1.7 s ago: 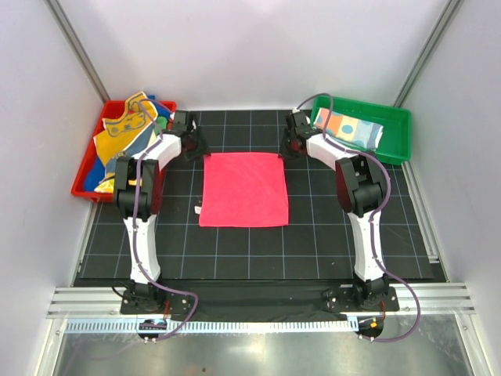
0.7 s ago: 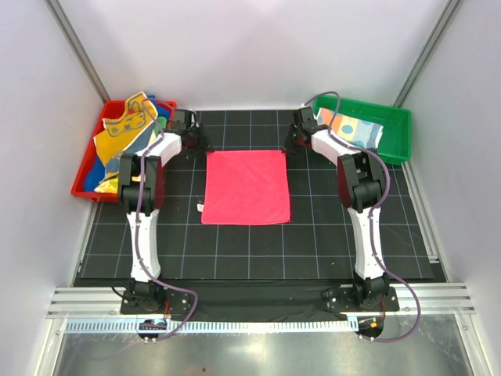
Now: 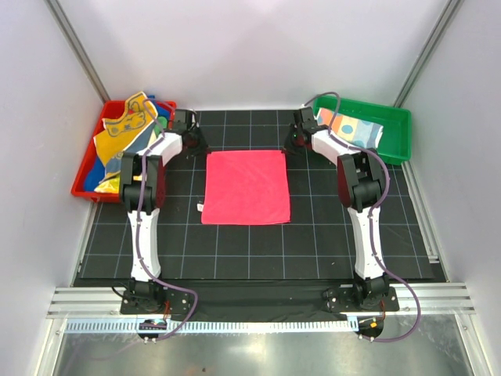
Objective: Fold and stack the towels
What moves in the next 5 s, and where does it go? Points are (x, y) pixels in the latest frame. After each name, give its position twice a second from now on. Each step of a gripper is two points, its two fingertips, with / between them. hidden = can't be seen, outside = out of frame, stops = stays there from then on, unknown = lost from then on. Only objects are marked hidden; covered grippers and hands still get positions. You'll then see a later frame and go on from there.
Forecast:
robot's left gripper: (210, 152)/(210, 152) (212, 150)/(212, 150) (210, 143)/(210, 143) (210, 142)/(210, 142) (209, 151)/(209, 151) (208, 172)/(208, 172) (206, 178)/(206, 178) (206, 187)/(206, 187) (205, 191)/(205, 191) (205, 199)/(206, 198) (205, 200)/(206, 199)
robot's right gripper: (284, 152)/(285, 152) (286, 149)/(287, 150) (286, 148)/(287, 148) (289, 138)/(290, 139) (293, 155)/(294, 155) (295, 170)/(296, 170) (293, 186)/(294, 186) (293, 193)/(294, 193) (294, 198)/(295, 199) (294, 204)/(295, 204) (293, 206)/(294, 206)

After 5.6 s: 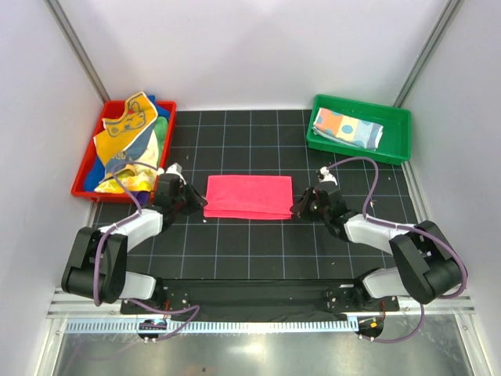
pink towel: (249, 197) (249, 197) (249, 197) (249, 197) (249, 197) (249, 197) (249, 197) (249, 197) (252, 186) (256, 170) (271, 148)
robot's left gripper: (204, 203)/(206, 202) (198, 196)/(204, 193) (214, 201)/(216, 201) (212, 206)/(214, 205) (225, 187)/(229, 186) (248, 205)/(252, 204) (249, 205)/(252, 205) (247, 201)/(250, 200) (229, 181)/(234, 180) (210, 199)/(216, 199) (194, 191)/(201, 191)
robot's right gripper: (291, 208)/(293, 209) (296, 205)/(303, 207) (285, 207)/(291, 209) (288, 209)/(294, 211) (292, 192)/(305, 197) (289, 196)/(305, 201) (280, 195)/(295, 199) (280, 198)/(286, 199) (286, 188)/(288, 188) (281, 148)/(283, 147) (295, 123)/(296, 122)

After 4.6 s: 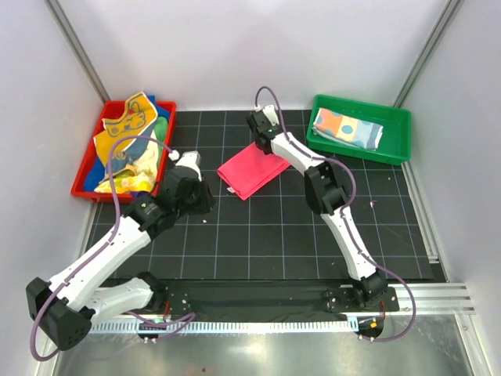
pink towel: (258, 166) (274, 145) (284, 137) (289, 137) (293, 137) (298, 137) (307, 134) (322, 130) (335, 127) (343, 127) (352, 129)
polka-dot towel: (348, 128) (348, 128) (350, 129) (352, 131) (354, 133) stops
robot's left gripper: (209, 200)/(214, 200) (193, 191)/(200, 191) (192, 193)/(198, 194) (191, 195)/(197, 195) (192, 196)/(198, 196) stops
robot's right gripper: (283, 144)/(284, 144) (297, 121)/(298, 121) (310, 118)/(311, 118) (312, 122)/(313, 121) (317, 128)/(318, 128) (323, 122)/(325, 122) (333, 118)/(335, 117) (355, 115)/(356, 115) (366, 118)/(368, 118) (375, 119)/(377, 119) (383, 121)/(385, 121)

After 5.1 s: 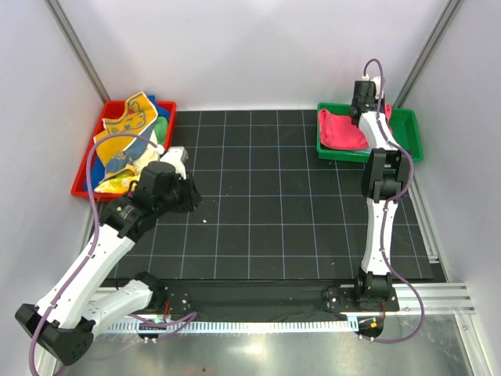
yellow tiger towel: (125, 135) (125, 135) (125, 135) (125, 135) (125, 135) (125, 135) (126, 135) (127, 134) (136, 132) (182, 163) (237, 221)
robot's left gripper: (195, 197)/(201, 197) (195, 198)/(201, 198) (196, 198)/(201, 198) (195, 198)/(201, 198) (189, 192)/(198, 192) (137, 167)/(151, 154) (122, 172)/(130, 158) (129, 160)/(129, 160) (156, 139)/(156, 139) (245, 172)/(245, 172) (296, 259)/(296, 259)
robot's right gripper: (384, 121)/(386, 121) (380, 128)/(393, 128) (378, 126)/(388, 128) (368, 142)/(376, 145) (363, 126)/(374, 132) (288, 139)/(301, 143) (284, 138)/(296, 142) (283, 139)/(294, 143) (282, 140)/(293, 144) (291, 137)/(302, 142) (291, 139)/(302, 143)

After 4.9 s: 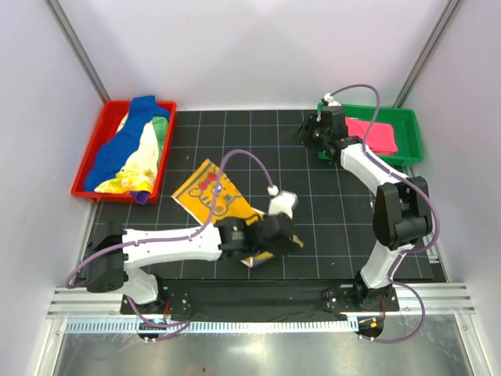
yellow tiger towel: (233, 215) (250, 246) (250, 246) (250, 246) (250, 246) (247, 247) (245, 249) (244, 251) (244, 251) (244, 251) (245, 238)
robot's left gripper: (289, 243)/(289, 243) (259, 230)/(270, 231) (183, 214)/(197, 203) (176, 213)/(188, 201) (184, 203)/(185, 201) (179, 193)/(179, 193) (170, 206)/(170, 206) (170, 223)/(170, 223) (172, 224)/(172, 224) stops
robot's right gripper: (294, 139)/(305, 142) (267, 154)/(278, 155) (242, 168)/(253, 167) (242, 169)/(253, 168) (240, 172)/(250, 170) (234, 176)/(244, 174) (223, 179)/(234, 177) (212, 189)/(224, 183) (210, 187)/(222, 180) (206, 185)/(219, 177) (208, 183)/(215, 178)

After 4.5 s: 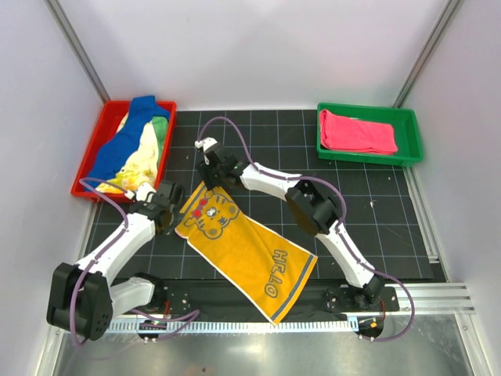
yellow tiger towel: (244, 251) (245, 238) (246, 225) (248, 214) (249, 209) (250, 208) (250, 208) (248, 200) (246, 190) (243, 181) (244, 181)
robot's left gripper: (173, 223)/(173, 223) (174, 220)/(174, 220) (189, 168)/(189, 168) (204, 126)/(204, 126) (205, 147)/(217, 141) (212, 150)/(222, 145) (215, 150)/(216, 149) (214, 148)/(214, 148) (206, 126)/(206, 126) (201, 117)/(201, 117) (205, 121)/(205, 121)
robot's right gripper: (206, 185)/(218, 177) (208, 183)/(214, 178) (241, 160)/(242, 160) (268, 140)/(271, 140) (267, 136)/(280, 136) (268, 139)/(280, 139) (269, 139)/(276, 139) (270, 140)/(272, 140) (269, 121)/(271, 121) (265, 110)/(268, 110) (267, 115)/(269, 115)

